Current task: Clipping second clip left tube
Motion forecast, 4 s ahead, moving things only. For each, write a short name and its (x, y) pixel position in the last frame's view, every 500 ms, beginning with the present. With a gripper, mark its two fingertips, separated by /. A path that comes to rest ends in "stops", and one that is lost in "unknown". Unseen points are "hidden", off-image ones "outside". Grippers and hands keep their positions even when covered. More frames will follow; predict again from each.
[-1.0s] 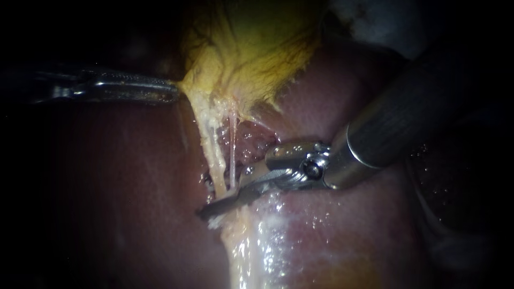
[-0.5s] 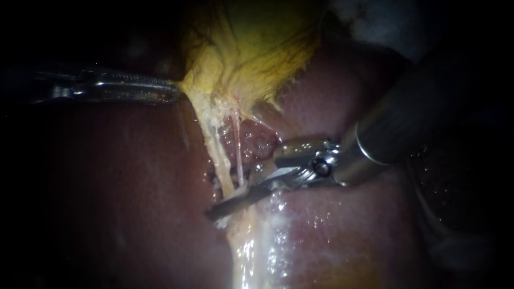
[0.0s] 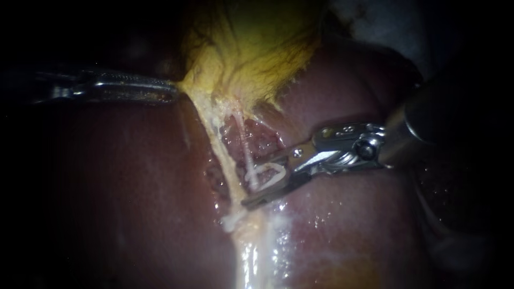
white surgical clip: (266, 176) (279, 168) (268, 181) (259, 184) (251, 181) (241, 191) (229, 206) (222, 214) (220, 213)
right gripper: (248, 173)/(243, 205) (259, 159)/(258, 201) (246, 170)/(254, 215) (238, 174)/(247, 215) (230, 170)/(235, 209) (218, 183)/(226, 219) (205, 201)/(217, 233) (197, 212)/(208, 238) (195, 214)/(198, 229)

